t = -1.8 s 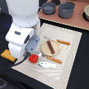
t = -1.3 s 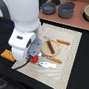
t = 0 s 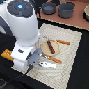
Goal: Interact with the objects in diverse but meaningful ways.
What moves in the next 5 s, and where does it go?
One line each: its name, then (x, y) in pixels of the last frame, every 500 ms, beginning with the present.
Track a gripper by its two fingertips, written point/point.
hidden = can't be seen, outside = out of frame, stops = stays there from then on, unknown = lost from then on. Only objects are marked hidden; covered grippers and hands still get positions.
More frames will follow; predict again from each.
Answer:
red tomato: hidden hidden hidden hidden hidden hidden (62, 25) (63, 24) (65, 22) (65, 23) (63, 25)
gripper: (28, 62)/(34, 50) (28, 64)/(35, 52) (29, 65)/(35, 53) (30, 63)/(33, 56) (36, 59)/(40, 52) (50, 43)/(50, 36) (63, 28)/(59, 22) (65, 28)/(60, 23) (67, 25)/(62, 21) (66, 24)/(63, 19) (63, 28)/(61, 23)

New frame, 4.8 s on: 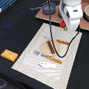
red tomato: (64, 25) (62, 26) (60, 28) (59, 30) (60, 31) (60, 33) stops
gripper: (64, 27)/(62, 22) (60, 30)/(58, 25) (58, 32)/(56, 27) (61, 30)/(59, 24) (63, 27)/(61, 19) (59, 25)/(56, 17) (51, 29)/(50, 20) (42, 38)/(42, 29) (31, 47)/(34, 37) (20, 54)/(26, 43) (9, 58)/(18, 47)

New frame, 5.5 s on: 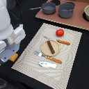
golden bread loaf: (9, 55) (9, 55) (9, 55) (9, 55) (10, 55) (10, 55) (11, 54) (12, 48) (15, 45) (18, 46) (21, 47)
gripper: (4, 56)/(15, 46) (5, 55)/(16, 45) (7, 58)/(18, 49) (8, 58)/(17, 49) (6, 56)/(16, 48) (6, 57)/(15, 49) (7, 56)/(13, 50) (9, 51)/(15, 45) (10, 43)/(17, 37) (13, 45)/(20, 39) (16, 49)/(23, 43)

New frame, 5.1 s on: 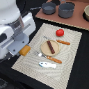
golden bread loaf: (22, 48) (26, 53) (30, 57) (30, 60) (28, 63) (28, 64) (29, 65) stops
gripper: (17, 50)/(24, 43) (21, 55)/(28, 48) (25, 58)/(33, 52) (26, 61)/(34, 56) (22, 64)/(30, 59) (23, 66)/(31, 61) (25, 67)/(32, 62) (21, 68)/(34, 60) (23, 60)/(36, 51) (37, 49)/(48, 40) (49, 45)/(58, 36)

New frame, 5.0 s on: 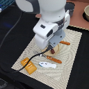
brown sausage: (51, 47) (51, 47) (51, 47) (51, 47) (51, 47) (52, 47) (53, 47) (54, 43) (55, 36) (50, 27) (44, 25)
gripper: (49, 45)/(58, 36) (50, 44)/(59, 36) (48, 43)/(60, 38) (45, 44)/(58, 42) (44, 45)/(56, 44) (45, 45)/(57, 44) (49, 44)/(53, 44) (51, 43)/(54, 43) (54, 34)/(56, 33) (47, 24)/(50, 23) (41, 20)/(44, 20)

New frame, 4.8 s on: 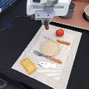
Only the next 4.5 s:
brown sausage: (46, 24) (42, 25) (41, 30) (40, 35) (38, 40) (36, 43) (37, 44) stops
gripper: (44, 21)/(46, 21) (40, 22)/(42, 22) (38, 27)/(41, 27) (38, 32)/(40, 32) (36, 37)/(38, 37) (34, 40)/(36, 40) (31, 40)/(40, 40) (28, 38)/(40, 38) (21, 30)/(35, 30) (16, 38)/(30, 35)

